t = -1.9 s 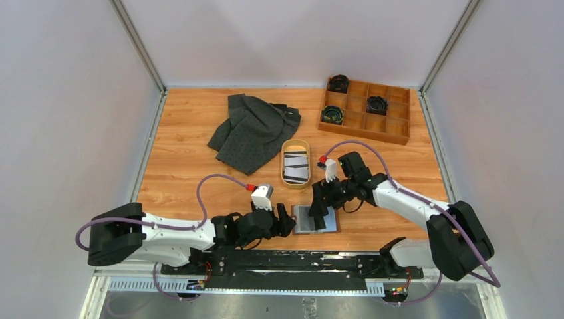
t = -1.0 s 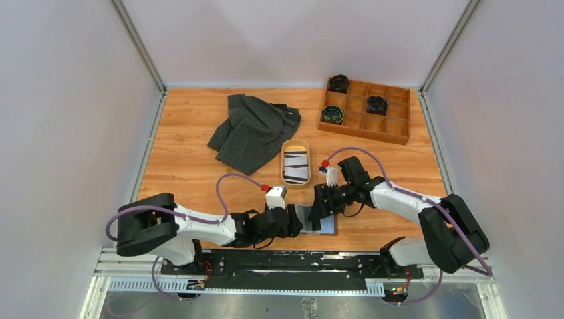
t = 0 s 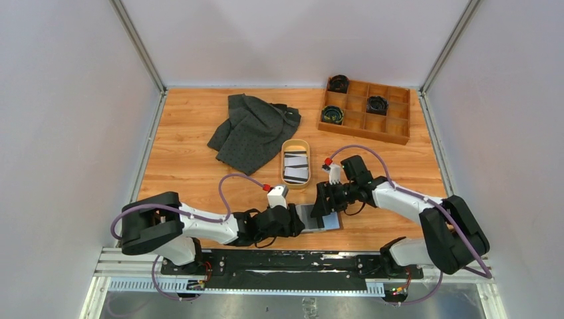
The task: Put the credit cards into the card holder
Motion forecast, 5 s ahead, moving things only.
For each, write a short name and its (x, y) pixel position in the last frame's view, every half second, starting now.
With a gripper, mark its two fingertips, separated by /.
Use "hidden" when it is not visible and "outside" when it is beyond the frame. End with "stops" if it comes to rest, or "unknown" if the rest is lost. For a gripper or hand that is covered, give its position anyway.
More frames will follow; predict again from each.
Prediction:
robot's left gripper: (294, 224)/(304, 224) (298, 223)/(304, 223) (300, 223)/(309, 224) (301, 224)/(308, 223) (302, 223)/(309, 223) (305, 225)/(311, 224) (303, 223)/(309, 223) (302, 223)/(309, 222) (286, 220)/(295, 220) (261, 194)/(280, 202) (259, 191)/(279, 203)
robot's right gripper: (311, 215)/(322, 211) (309, 213)/(319, 211) (308, 212)/(318, 210) (311, 213)/(322, 209) (311, 218)/(321, 212) (308, 217)/(317, 210) (310, 219)/(320, 211) (308, 222)/(317, 213) (317, 208)/(324, 189) (328, 203)/(338, 190) (324, 203)/(326, 202)

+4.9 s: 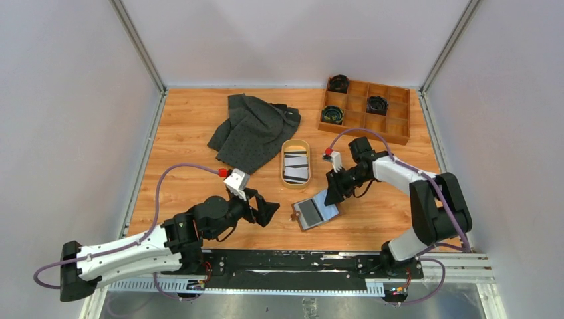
robot's left gripper: (258, 191)/(279, 202) (260, 182)/(280, 191) (279, 145)/(295, 154) (280, 126)/(293, 140) (285, 145)/(286, 164) (297, 147)/(294, 167) (296, 149)/(295, 166) (298, 151)/(297, 167) (296, 155)/(296, 164) (298, 153)/(298, 168) (303, 142)/(305, 154)
robot's right gripper: (325, 203)/(327, 201) (321, 197)/(325, 194) (326, 188)/(330, 175) (325, 186)/(328, 173) (329, 184)/(333, 172) stops

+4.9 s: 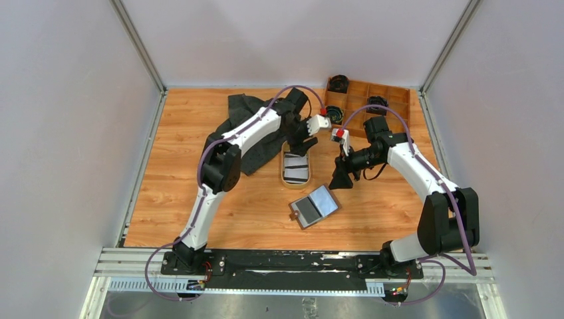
robot's left gripper: (302, 144)/(305, 156) (273, 116)/(289, 131) (244, 121)/(267, 123) (250, 143)/(265, 139) (265, 155)/(275, 150) (275, 161)/(283, 157) (280, 162)/(286, 160) (282, 161)/(282, 161) stops
robot's right gripper: (329, 187)/(333, 176) (321, 167)/(322, 154) (295, 150)/(296, 137) (296, 161)/(294, 149) (298, 166)/(296, 154) (298, 168)/(297, 156) (297, 171)/(297, 160) (296, 174)/(295, 165) (296, 174)/(296, 165) (296, 177)/(298, 169) (295, 172)/(296, 162)

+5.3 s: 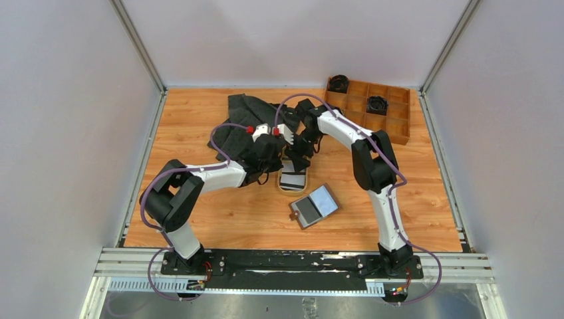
pale credit card with black stripe: (293, 167) (291, 169) (289, 171) (288, 172) (289, 169) (295, 165) (305, 171) (307, 187) (303, 186) (301, 189) (300, 193)
robot's left gripper: (280, 161)/(280, 161) (279, 161)/(279, 161) (279, 159)/(279, 159) (279, 159)/(279, 159) (275, 156)/(275, 156) (269, 147)/(279, 145) (261, 154)/(279, 158) (283, 189)/(293, 197) (290, 185)/(296, 188) (297, 189)/(299, 190) (299, 188)/(299, 188)
robot's right gripper: (296, 172)/(296, 161) (296, 180)/(295, 171) (289, 179)/(290, 173) (288, 178)/(289, 177) (291, 170)/(291, 170) (296, 160)/(296, 160) (312, 175)/(312, 175) (313, 186)/(313, 186) (310, 186)/(310, 186) (308, 190)/(308, 190) (308, 192)/(308, 192)

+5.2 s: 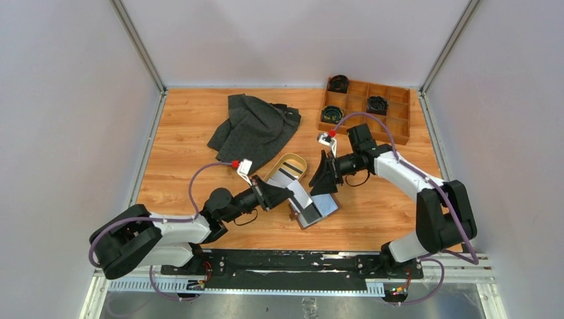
pale credit card with black stripe: (299, 195) (295, 202) (301, 208) (305, 210) (303, 209) (302, 210) (301, 211) (302, 213) (303, 216) (304, 219) (306, 219)
robot's left gripper: (293, 191)/(293, 191) (289, 198)/(289, 198) (295, 204)/(295, 204) (300, 206)/(300, 206) (298, 205)/(298, 205) (298, 206)/(298, 206) (297, 206)/(297, 206) (298, 206)/(298, 206) (298, 210)/(298, 210) (300, 214)/(300, 214) (302, 215)/(302, 215)
robot's right gripper: (311, 193)/(309, 185) (325, 192)/(334, 183) (325, 194)/(328, 192) (330, 200)/(330, 200) (327, 208)/(327, 208) (325, 203)/(327, 203) stops

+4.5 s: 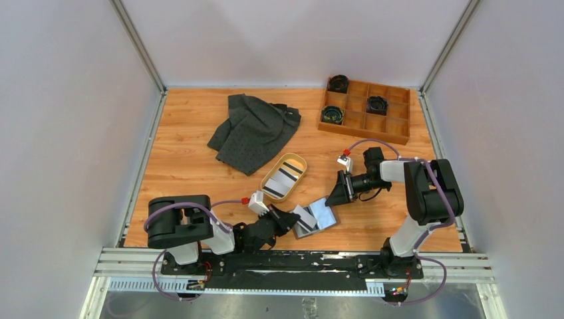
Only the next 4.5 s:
pale credit card with black stripe: (304, 219) (307, 219) (310, 220) (312, 221) (313, 222) (313, 222) (314, 223) (318, 222) stops
robot's left gripper: (299, 215)/(299, 215) (302, 215)/(302, 215) (306, 215)/(306, 215) (309, 216)/(309, 216) (311, 215)/(311, 215) (311, 215)/(311, 215) (313, 216)/(313, 216) (316, 214)/(316, 214) stops

